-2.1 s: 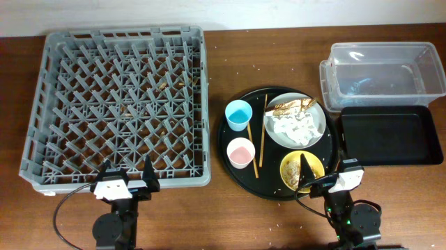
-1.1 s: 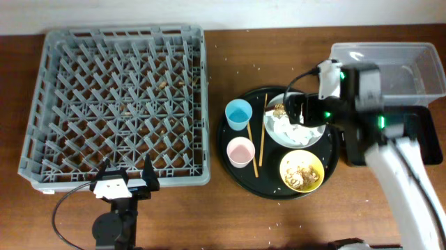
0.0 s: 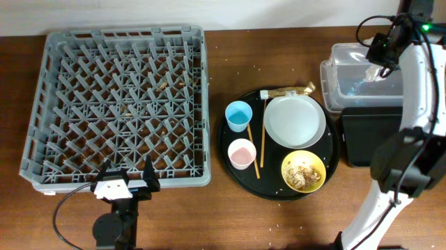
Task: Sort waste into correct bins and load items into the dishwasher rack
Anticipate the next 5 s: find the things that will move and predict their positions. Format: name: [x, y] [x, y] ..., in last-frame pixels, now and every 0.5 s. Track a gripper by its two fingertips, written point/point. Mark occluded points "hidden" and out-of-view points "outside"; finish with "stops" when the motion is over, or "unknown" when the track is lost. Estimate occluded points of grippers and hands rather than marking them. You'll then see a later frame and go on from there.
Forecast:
crumpled white napkin: [375, 72] [363, 79] stops
gold wrapper: [288, 91] [288, 91] [288, 91] [285, 92] [281, 90] [289, 78] [347, 76] [370, 82] [371, 81] hidden [371, 81]
yellow bowl: [303, 171] [303, 171] [303, 171] [303, 171] [303, 171] [303, 171] [303, 171] [305, 170] [309, 170] [362, 130] [381, 116]
food scraps: [303, 176] [303, 176] [303, 176] [303, 176] [303, 176] [303, 176] [303, 176] [305, 175] [308, 174] [361, 140] [375, 143]
robot's right gripper: [378, 58]/[383, 60] [286, 66]/[304, 75] [280, 87]/[294, 95] [283, 93]/[291, 97] [270, 69]/[291, 75] [281, 80]/[281, 80] [385, 52]/[387, 56] [293, 110]/[325, 118] [286, 177]/[286, 177] [363, 114]/[363, 114] [403, 109]/[403, 109]

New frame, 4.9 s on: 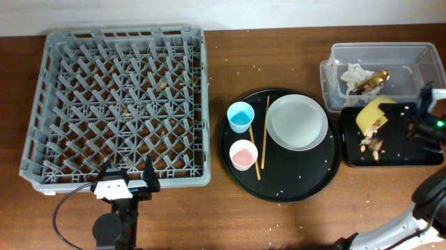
yellow bowl: [375, 115] [397, 117] [381, 124] [293, 167] stops
food scraps: [372, 142] [383, 147] stops
pink cup: [243, 155] [243, 155] [243, 155] [243, 155] [243, 155] [256, 67] [217, 80] [192, 99] [188, 126] [185, 141] [185, 140]
blue cup: [240, 117] [240, 117] [240, 117] [240, 117] [240, 117] [240, 117] [240, 117] [240, 117] [240, 117] [239, 112] [231, 98]
robot's left gripper: [111, 161]/[148, 156] [111, 161]/[148, 156] [111, 161]/[148, 156] [111, 161]/[148, 156] [100, 99]/[143, 97] [184, 88]/[199, 80] [202, 94]/[200, 79] [197, 93]/[200, 83] [171, 136]/[193, 134] [163, 112]/[197, 107] [169, 95]/[198, 84]
robot's right gripper: [380, 106]/[380, 107] [413, 106]/[413, 106] [394, 114]/[394, 114] [276, 167]/[283, 167] [256, 142]/[270, 142] [269, 80]/[269, 80] [207, 84]/[207, 84] [241, 79]/[250, 87] [276, 87]/[305, 90] [249, 104]/[272, 103] [251, 84]/[251, 84]

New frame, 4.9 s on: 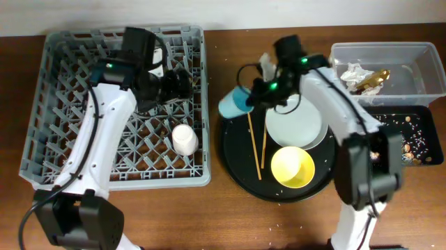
yellow bowl: [293, 167] [293, 167] [293, 167] [293, 167] [293, 167] [293, 167] [248, 80] [197, 61] [170, 60] [179, 69] [185, 75]
blue cup: [236, 103] [211, 80] [197, 86] [188, 107] hidden [188, 107] stops
robot's left gripper: [158, 103]/[190, 92] [208, 81]/[212, 74] [204, 82]/[210, 77] [171, 105]/[192, 106] [242, 91]/[269, 97] [274, 155]/[284, 165] [252, 90]/[252, 90] [156, 51]/[156, 51] [158, 68]/[163, 69] [188, 68]/[213, 75] [260, 104]/[279, 108]
robot's right gripper: [247, 107]/[248, 107] [223, 69]/[224, 69] [230, 71]/[243, 72] [273, 95]/[299, 100] [332, 71]/[361, 82] [336, 77]/[367, 86] stops

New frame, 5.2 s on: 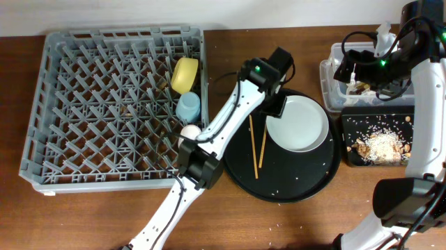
pale grey plate: [298, 124] [298, 124] [296, 127] [237, 97] [177, 65] [152, 54] stops
wooden chopstick: [253, 141] [253, 141] [249, 140] [249, 140] [249, 140] [249, 140] [248, 132] [248, 119] [210, 120] [161, 129] [164, 131]
robot's left gripper: [264, 108]/[282, 113] [270, 116]/[274, 117] [273, 117]/[273, 117] [137, 15]/[137, 15] [128, 40]/[132, 41] [167, 32]/[194, 35] [238, 119]/[255, 120] [254, 133]/[254, 133] [183, 56]/[183, 56] [151, 118]/[174, 117] [256, 96]/[276, 103]

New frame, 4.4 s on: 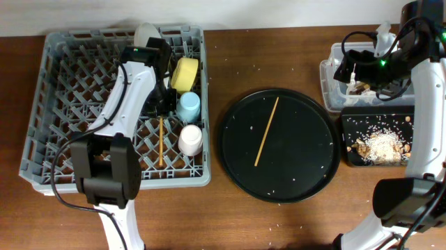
wooden chopstick: [266, 131] [266, 131] [266, 131] [238, 129] [190, 126] [160, 125] [157, 126] stops
robot's left gripper: [160, 117]/[165, 117] [237, 76]/[258, 81] [268, 125]/[279, 130] [271, 109]/[271, 109] [156, 79]/[156, 79] [155, 120]/[164, 120] [120, 72]/[162, 67] [122, 72]/[163, 67] [122, 72]/[164, 67] [123, 72]/[164, 67] [110, 92]/[152, 86]
robot's right gripper: [335, 76]/[369, 87] [335, 77]/[369, 87] [335, 77]/[369, 87] [335, 76]/[369, 87] [335, 77]/[369, 87] [335, 77]/[369, 87] [335, 77]/[369, 87] [302, 68]/[346, 50] [295, 137]/[331, 124] [298, 158]/[333, 148] [298, 158]/[333, 148]

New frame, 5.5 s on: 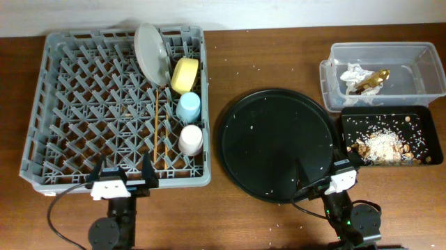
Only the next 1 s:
robot's left gripper: [105, 154]/[145, 150] [115, 158]/[154, 159] [115, 158]/[154, 159]

